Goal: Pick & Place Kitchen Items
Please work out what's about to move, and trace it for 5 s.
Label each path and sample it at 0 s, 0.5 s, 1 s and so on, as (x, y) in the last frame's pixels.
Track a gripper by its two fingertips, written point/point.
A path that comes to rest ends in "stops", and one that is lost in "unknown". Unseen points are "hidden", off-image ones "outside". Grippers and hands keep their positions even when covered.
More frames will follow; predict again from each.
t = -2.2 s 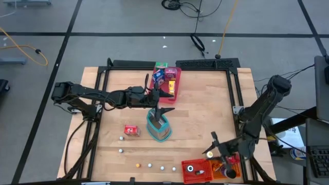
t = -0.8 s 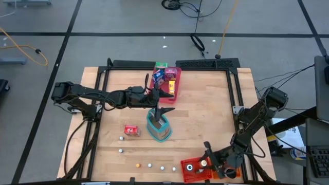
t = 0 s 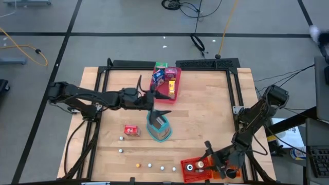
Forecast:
small bottle with orange cap: (138, 165) (138, 165) (138, 165) (138, 165) hidden hidden (138, 165) (138, 165) (138, 165) (139, 163) (149, 158)
robot's left gripper: (171, 99)/(171, 111) (165, 122)/(161, 136) (155, 147)/(149, 162) (151, 163)/(146, 178) (147, 166)/(144, 181) (146, 166)/(145, 180) (142, 160)/(143, 173) (140, 159)/(142, 170) (141, 162)/(141, 167) (141, 164)/(141, 166) (153, 159)/(153, 161)
robot's right gripper: (200, 169)/(197, 162) (203, 168)/(199, 161) (202, 165)/(199, 158) (202, 165)/(199, 158) (202, 165)/(199, 158) (202, 165)/(199, 158) (202, 165)/(199, 158) (202, 165)/(199, 158) (202, 165)/(199, 158) (202, 165)/(199, 158) (195, 160)/(193, 152)

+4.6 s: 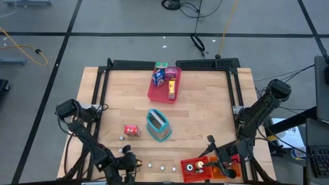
small bottle with orange cap: (139, 163) (152, 156) (165, 148) (180, 149) (189, 150) (190, 150) (192, 153) (206, 163) (214, 163) (216, 156) (218, 157)
robot's left gripper: (142, 163)/(142, 165) (156, 158)/(156, 159) (170, 149)/(170, 151) (185, 148)/(185, 150) (195, 149)/(195, 152) (194, 150)/(194, 152) (192, 150)/(192, 155) (183, 148)/(182, 154) stops
robot's right gripper: (201, 165)/(199, 158) (194, 159)/(192, 152) (192, 157)/(190, 150) (191, 156)/(189, 149) (190, 154)/(188, 147) (189, 152)/(188, 150) (190, 154)/(190, 153) (202, 163)/(202, 162) (217, 167)/(216, 166) (217, 159)/(217, 158) (217, 161)/(217, 160)

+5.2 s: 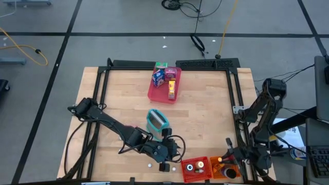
small bottle with orange cap: (220, 160) (219, 161) (217, 163) (214, 165) stops
robot's left gripper: (181, 148)/(180, 154) (180, 148)/(180, 154) (180, 148)/(179, 154) (167, 151)/(167, 157) (155, 162)/(154, 167) (152, 162)/(151, 168) stops
robot's right gripper: (219, 162)/(218, 161) (219, 164)/(218, 161) (219, 165)/(217, 159) (221, 170)/(219, 164) stops

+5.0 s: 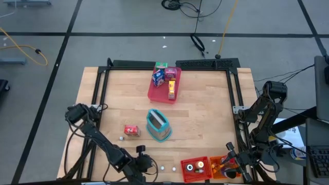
small bottle with white cap: hidden (157, 166) (165, 163) (174, 159) (180, 158) (181, 160) (183, 162) (184, 163) (184, 164) (185, 164) (186, 165)
robot's left gripper: (152, 164)/(152, 166) (159, 166)/(159, 168) (172, 159)/(172, 161) (179, 152)/(179, 154) (183, 161)/(182, 163) (185, 163)/(185, 165) (186, 162)/(186, 164) (186, 163)/(185, 166) (185, 163)/(185, 166) (188, 162)/(186, 170) (179, 161)/(177, 172)
robot's right gripper: (223, 171)/(220, 166) (223, 171)/(220, 165) (221, 169)/(218, 163) (214, 157)/(213, 151) (213, 148)/(213, 143) stops

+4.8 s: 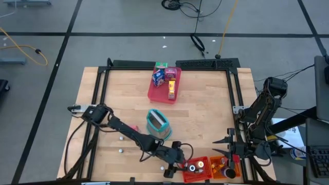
robot's left gripper: (185, 161)/(183, 171) (177, 163)/(175, 174) (176, 164)/(174, 174) (177, 166)/(175, 173) (175, 168)/(175, 170) (175, 168)/(175, 169) (181, 167)/(181, 169) (185, 164)/(185, 165) (186, 165)/(186, 167) (187, 164)/(187, 167) (187, 161)/(186, 169)

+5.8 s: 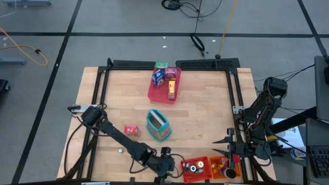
robot's left gripper: (174, 166)/(172, 175) (165, 162)/(165, 170) (163, 162)/(163, 171) (163, 163)/(163, 170) (166, 168)/(166, 170) (174, 164)/(173, 166) (185, 167)/(185, 170) (188, 168)/(188, 170) (188, 167)/(188, 170) (188, 165)/(188, 172) (177, 164)/(177, 171)

